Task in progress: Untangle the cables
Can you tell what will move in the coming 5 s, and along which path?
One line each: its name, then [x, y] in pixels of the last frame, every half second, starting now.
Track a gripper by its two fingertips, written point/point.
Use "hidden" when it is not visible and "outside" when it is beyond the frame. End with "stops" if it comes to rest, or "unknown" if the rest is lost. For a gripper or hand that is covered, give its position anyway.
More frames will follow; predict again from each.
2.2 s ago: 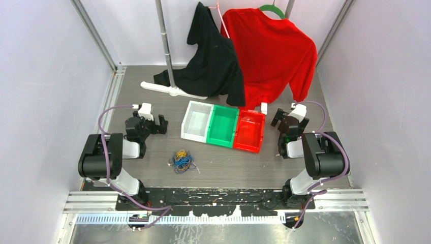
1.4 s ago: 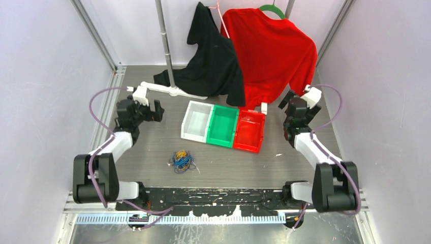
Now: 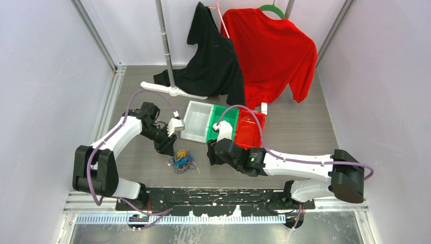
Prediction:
brown cable: [182, 164] [182, 164] [182, 164] [182, 164] [183, 163] [183, 162] [182, 159] [180, 147] [172, 133] [160, 116] [151, 106]
yellow cable: [181, 156] [181, 156] [181, 156] [181, 156] [183, 155] [185, 155] [188, 160] [192, 165] [188, 167] [180, 159] [175, 152]
blue cable bundle: [182, 162] [182, 162] [182, 162] [183, 162] [184, 162] [184, 162] [185, 166] [187, 169] [184, 170] hidden [169, 148]
robot's left gripper: [173, 150]/[174, 154] [176, 151]/[176, 154] [176, 154]/[176, 154] [173, 145]/[174, 152] [175, 152]/[176, 158] [176, 148]/[176, 148] [174, 138]/[174, 139] [172, 122]/[173, 123] [160, 97]/[160, 98] [144, 68]/[144, 69] [130, 52]/[131, 52]
robot's right gripper: [208, 153]/[218, 150] [201, 152]/[210, 149] [203, 151]/[207, 149] [195, 150]/[203, 146] [195, 150]/[207, 145] [195, 151]/[203, 147] [182, 153]/[195, 145] [166, 147]/[178, 138] [165, 149]/[175, 142] [164, 153]/[175, 146] [166, 155]/[176, 149]

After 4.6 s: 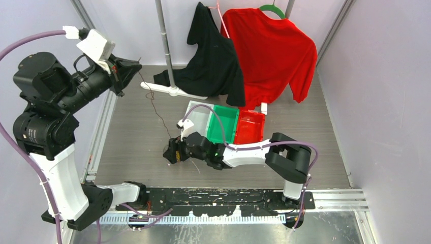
brown cable: [156, 111] [150, 105] [144, 98] [143, 96] [167, 117] [169, 124] [171, 131] [172, 138] [172, 136] [172, 133] [171, 128]
yellow cable: [178, 156] [174, 150] [170, 148] [174, 149] [172, 149] [172, 150] [173, 151] [173, 152] [173, 151] [174, 149] [173, 146]
robot's left gripper: [140, 64]/[141, 64] [123, 44]/[123, 45] [110, 33]/[111, 33] [109, 28]/[110, 29] [125, 62]/[126, 63] [163, 131]/[163, 132] [167, 137]/[170, 140] [170, 139]/[173, 144] [173, 142]/[173, 142] [173, 139]/[173, 139] [172, 138]/[172, 138]
robot's right gripper: [164, 155]/[175, 148] [166, 153]/[177, 148] [172, 142]/[184, 136] [160, 147]/[169, 138] [166, 138]/[166, 138] [172, 132]/[172, 132] [169, 133]/[169, 133] [166, 137]/[166, 137] [163, 136]/[163, 136] [167, 133]/[167, 133] [174, 141]/[174, 135]

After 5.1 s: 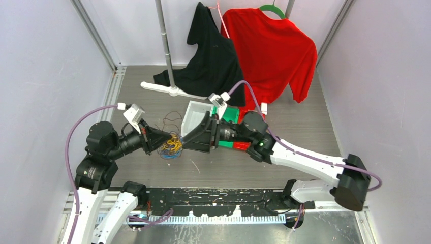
brown cable: [171, 126] [170, 122] [166, 121] [166, 128] [168, 130] [170, 114] [168, 121] [171, 120] [171, 122] [168, 117] [153, 96]
yellow cable: [173, 144] [173, 142] [174, 139] [166, 147] [162, 157] [178, 133] [165, 149] [174, 140] [177, 140] [180, 146] [183, 153]
blue cable bundle: [170, 150] [172, 148] [174, 144] [166, 155] [163, 164] [173, 137] [158, 153] [171, 150] [172, 151] [179, 156] [190, 163]
robot's left gripper: [171, 134]/[171, 134] [171, 130]/[172, 130] [172, 130]/[172, 130] [173, 131]/[174, 131] [173, 127]/[173, 127] [168, 115]/[168, 115] [169, 119]/[170, 119] [172, 122]/[172, 122] [173, 122]/[173, 122] [170, 112]/[170, 113] [151, 85]/[151, 85]
robot's right gripper: [182, 144]/[182, 138] [178, 136]/[186, 129] [171, 129]/[180, 124] [163, 130]/[172, 125] [164, 146]/[171, 142] [174, 150]/[182, 146] [180, 141]/[193, 129] [165, 141]/[176, 123] [156, 136]/[167, 122] [172, 147]/[180, 139] [177, 153]/[186, 146]

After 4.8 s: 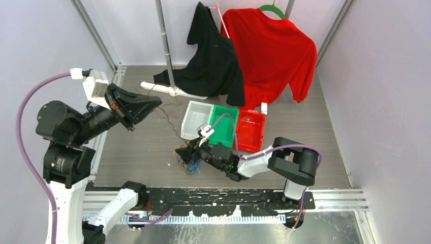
brown cable: [166, 108] [126, 70] [138, 76] [152, 82] [173, 93] [189, 101] [195, 112] [196, 120] stops
robot's left gripper: [161, 97]/[161, 97] [128, 60]/[128, 60] [109, 44]/[110, 44] [150, 74]/[150, 74] [175, 84]/[176, 84] [192, 90]/[192, 90] [197, 100]/[197, 100] [190, 105]/[195, 108] [172, 123]/[178, 128] [176, 151]/[180, 156] [178, 152]/[180, 156]
robot's right gripper: [176, 150]/[185, 142] [177, 157]/[187, 150] [177, 164]/[187, 156] [182, 140]/[193, 131] [209, 121]/[221, 120] [217, 120]/[230, 121] [219, 119]/[232, 120] [222, 117]/[234, 118] [201, 136]/[213, 133] [204, 136]/[215, 133] [205, 134]/[215, 132]

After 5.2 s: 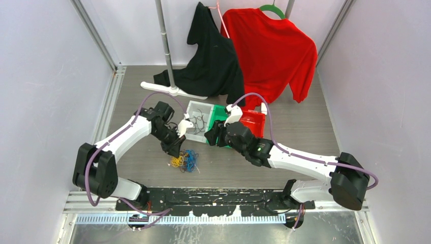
yellow cable: [178, 160] [177, 152] [176, 143] [175, 131] [166, 105] [158, 83] [168, 98] [178, 127] [177, 134] [174, 133] [174, 132]
robot's left gripper: [179, 156]/[179, 157] [173, 142]/[173, 143] [174, 135]/[174, 136] [174, 129]/[174, 129] [164, 105]/[164, 105] [147, 71]/[147, 72] [172, 107]/[172, 107] [178, 130]/[178, 131] [175, 133]/[175, 133] [171, 130]/[171, 131] [171, 130]/[171, 131]
robot's right gripper: [205, 134]/[215, 132] [191, 137]/[202, 132] [173, 145]/[183, 134] [171, 142]/[176, 136] [184, 148]/[187, 146] [188, 151]/[191, 149] [181, 149]/[191, 137] [180, 142]/[186, 130] [192, 130]/[192, 130] [193, 137]/[201, 128] [173, 135]/[177, 130]

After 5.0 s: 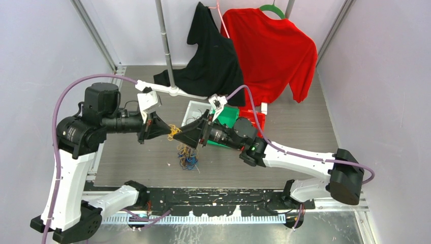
yellow cable: [174, 132] [176, 125] [200, 119] [233, 128] hidden hidden hidden hidden hidden hidden hidden
robot's left gripper: [171, 130]/[171, 131] [171, 130]/[171, 130] [161, 111]/[165, 116] [164, 120]/[175, 139] [160, 123]/[170, 142] [159, 130]/[169, 148] [158, 131]/[167, 150] [158, 132]/[167, 151] stops
robot's right gripper: [174, 136]/[178, 130] [179, 127]/[179, 127] [203, 122]/[203, 122] [243, 123]/[244, 123] [239, 119]/[252, 120] [192, 145]/[202, 140] [182, 146]/[190, 141] [182, 143]/[182, 143] [176, 145]/[187, 140] [180, 147]/[183, 146] [180, 142]/[180, 142]

